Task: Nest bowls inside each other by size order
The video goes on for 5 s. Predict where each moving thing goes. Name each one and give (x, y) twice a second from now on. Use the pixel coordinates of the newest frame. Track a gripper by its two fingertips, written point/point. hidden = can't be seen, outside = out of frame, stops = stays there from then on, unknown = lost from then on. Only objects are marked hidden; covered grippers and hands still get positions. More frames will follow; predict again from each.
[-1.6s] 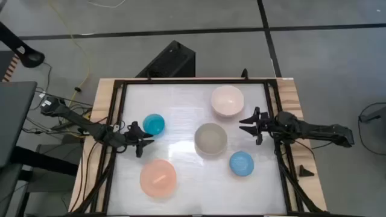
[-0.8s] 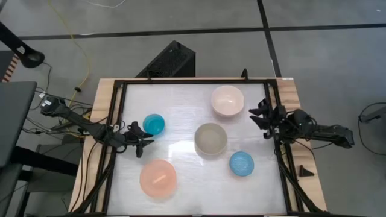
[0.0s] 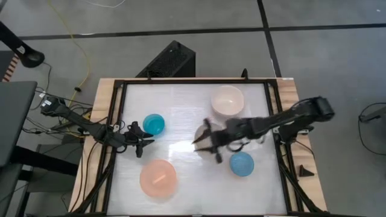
translucent orange bowl: (158, 178) (158, 178) (158, 178) (162, 177) (190, 155) (221, 115) (225, 103) (229, 95) (229, 97) stops
right gripper: (192, 143)/(194, 151) (177, 162)/(180, 171) (166, 177)/(169, 186) (172, 181)/(174, 183) (200, 163)/(202, 165) (228, 129)/(229, 131) (230, 116)/(231, 118) (232, 106)/(234, 108) (231, 106)/(234, 109) (230, 107)/(235, 110) (228, 108)/(233, 112)

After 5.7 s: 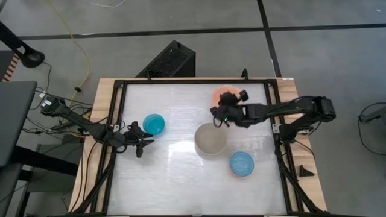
grey bowl: (210, 139) (210, 139) (210, 139) (210, 139) (210, 139) (210, 139) (210, 139) (210, 139) (210, 139) (209, 138) (212, 123)
right gripper: (226, 110)/(231, 114) (224, 112)/(228, 117) (221, 114)/(226, 119) (222, 111)/(227, 115) (220, 102)/(223, 107) (207, 108)/(207, 113) (204, 146)/(203, 150) (207, 156)/(206, 162) (209, 149)/(208, 156) (209, 149)/(209, 154) (214, 138)/(214, 140)

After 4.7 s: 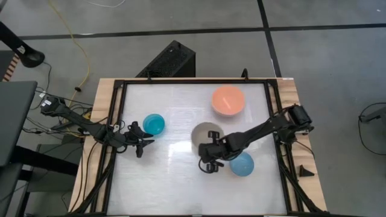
grey bowl: (207, 137) (218, 113) (238, 89) (231, 89) (230, 92) (228, 96) (228, 99) stops
right gripper: (209, 150)/(209, 153) (220, 128)/(220, 130) (235, 103)/(235, 105) (229, 101)/(229, 103) (228, 103)/(228, 106) (227, 105)/(227, 108) (228, 103)/(226, 110) (228, 104)/(227, 111) (227, 110)/(229, 117) stops

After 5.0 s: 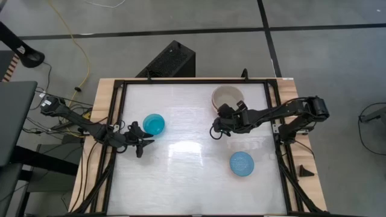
light blue bowl: (242, 163) (242, 163) (242, 163) hidden (242, 163) (243, 159) (235, 137) hidden (230, 91) (228, 95) (228, 97)
right gripper: (226, 112)/(229, 118) (220, 113)/(222, 119) (233, 160)/(232, 167) (234, 164)/(230, 169) (235, 165)/(230, 170) (234, 163)/(232, 165) (226, 142)/(224, 144) (222, 102)/(220, 103) (222, 94)/(220, 95) (220, 97)/(219, 98) (222, 97)/(217, 99)

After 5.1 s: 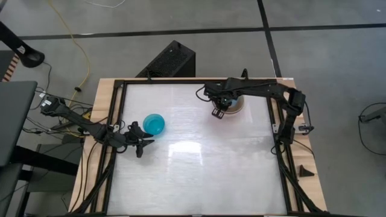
small teal bowl: (154, 124) (154, 124) (154, 124) (154, 124) (154, 124) (154, 124) (154, 124) (156, 123) (160, 121) (164, 120) (204, 99)
right gripper: (222, 96)/(217, 99) (221, 93)/(216, 96) (209, 101)/(204, 105) (171, 125)/(169, 133) (160, 127)/(161, 135) (159, 127)/(162, 134) (159, 128)/(162, 132) (161, 128)/(163, 131) (164, 127)/(166, 129) (168, 126)/(169, 128) (207, 106)/(209, 108)

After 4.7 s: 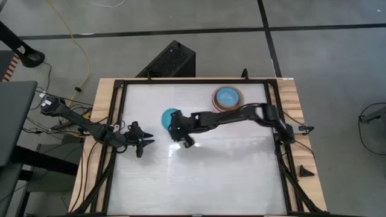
small teal bowl: (172, 119) (225, 86) (226, 90) (227, 92) (227, 94) (227, 94) (227, 94) (230, 93) stops
right gripper: (173, 127)/(175, 129) (230, 92)/(232, 94) (231, 95)/(233, 97) (231, 97)/(234, 99) (231, 97)/(235, 100) (232, 95)/(238, 100) (233, 95)/(239, 99) stops

